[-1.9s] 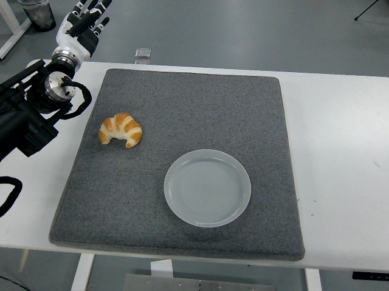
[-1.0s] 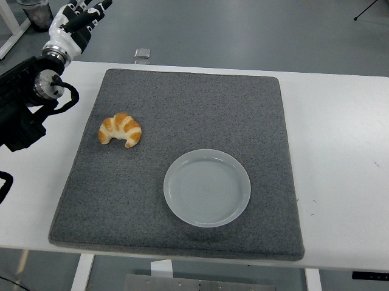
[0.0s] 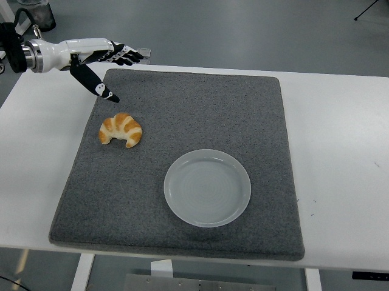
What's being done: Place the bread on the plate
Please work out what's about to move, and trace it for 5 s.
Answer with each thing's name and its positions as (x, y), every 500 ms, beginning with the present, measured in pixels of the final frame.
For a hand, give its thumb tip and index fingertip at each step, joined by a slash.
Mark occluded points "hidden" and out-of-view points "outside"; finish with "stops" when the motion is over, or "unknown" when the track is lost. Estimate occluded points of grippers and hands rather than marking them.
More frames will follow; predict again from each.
croissant: (121, 129) (121, 129) (121, 129) (121, 129) (121, 129) (121, 129) (123, 128) (125, 122) (127, 106) (138, 55) (182, 61)
black and white robot hand: (119, 101)/(144, 58) (103, 126)/(134, 89) (106, 136)/(138, 101) (111, 146)/(143, 112) (119, 147)/(147, 113) (122, 148)/(149, 115) (124, 146)/(149, 121) (129, 135)/(146, 122) (132, 117)/(148, 105) (144, 68)/(162, 55) (184, 76)/(214, 65)

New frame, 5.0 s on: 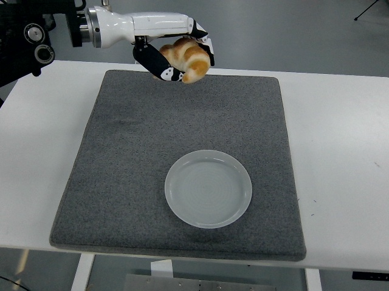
croissant: (182, 61) (212, 102) (228, 148) (205, 177) (198, 181) (197, 183) (199, 181) (200, 183) stops
black and white robot hand: (184, 76)/(214, 65) (209, 117)/(243, 113) (225, 162)/(257, 161) (202, 190)/(229, 192) (196, 194)/(220, 195) (196, 195)/(218, 196) (199, 193)/(220, 193) (196, 196)/(235, 185) (220, 170)/(269, 135) (221, 79)/(235, 42) (158, 13)/(143, 0)

